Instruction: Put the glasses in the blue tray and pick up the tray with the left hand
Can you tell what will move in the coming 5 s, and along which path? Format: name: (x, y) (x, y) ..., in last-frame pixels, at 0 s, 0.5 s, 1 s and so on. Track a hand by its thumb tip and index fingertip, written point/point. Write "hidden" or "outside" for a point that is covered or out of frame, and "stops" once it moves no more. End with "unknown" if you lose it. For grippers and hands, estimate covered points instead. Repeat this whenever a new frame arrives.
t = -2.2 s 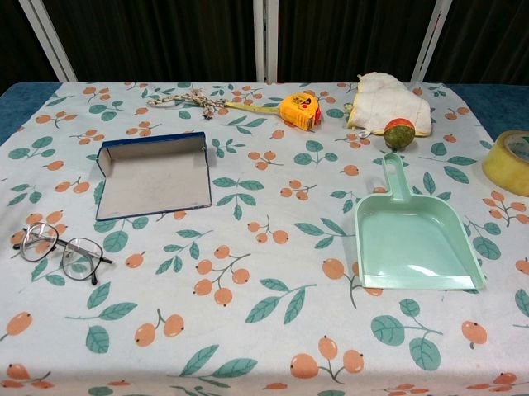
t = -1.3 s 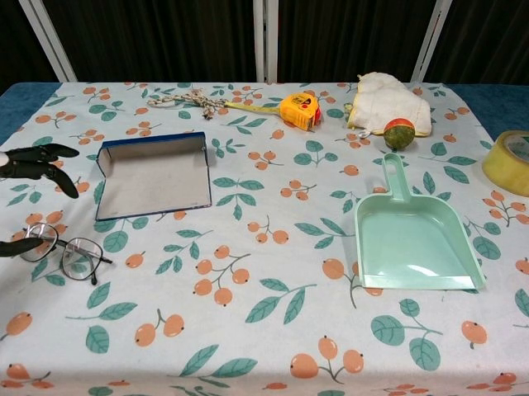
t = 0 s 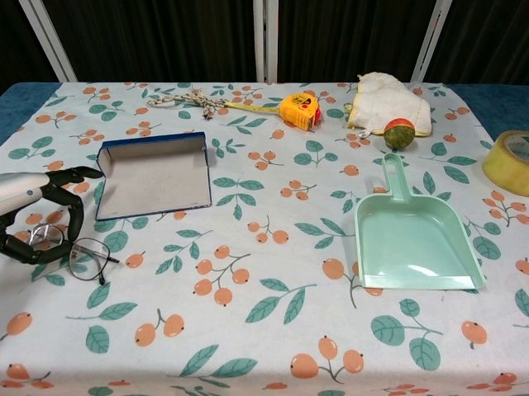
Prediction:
black wire-frame glasses: (69, 251) (81, 238) (121, 205) (158, 171) (161, 158) (152, 160) (155, 162) (155, 162) (155, 161) (149, 153) (146, 153)
left robot hand: (71, 245)/(72, 239) (80, 232)/(78, 228) (119, 201)/(117, 196) (156, 170)/(155, 164) (158, 160)/(158, 153) (148, 159)/(148, 152) (142, 155)/(146, 147) (161, 145)/(158, 83) (159, 163)/(164, 95) (149, 146)/(149, 81) (152, 161)/(162, 90)

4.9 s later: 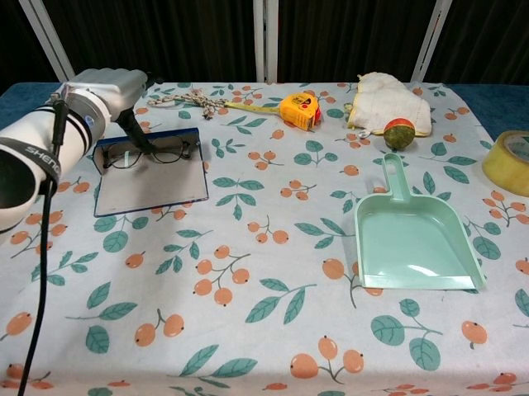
black wire-frame glasses: (146, 153) (146, 153) (146, 153) (146, 153) (150, 156) (151, 161) (147, 176) (135, 183) (126, 183) hidden hidden
blue folding glasses case (tray): (150, 172) (150, 172) (150, 172) (149, 171) (148, 163) (149, 165) (146, 175) (132, 178) (123, 174) (131, 172) (124, 184)
left robot hand: (155, 149)/(161, 81) (143, 208)/(166, 127) (147, 221)/(166, 155) (143, 213)/(160, 175) (131, 189)/(144, 171) (132, 185)/(141, 172) (118, 185)/(122, 178) (102, 175)/(105, 170) (102, 165)/(106, 160) (129, 160)/(133, 156) (138, 159)/(161, 111)

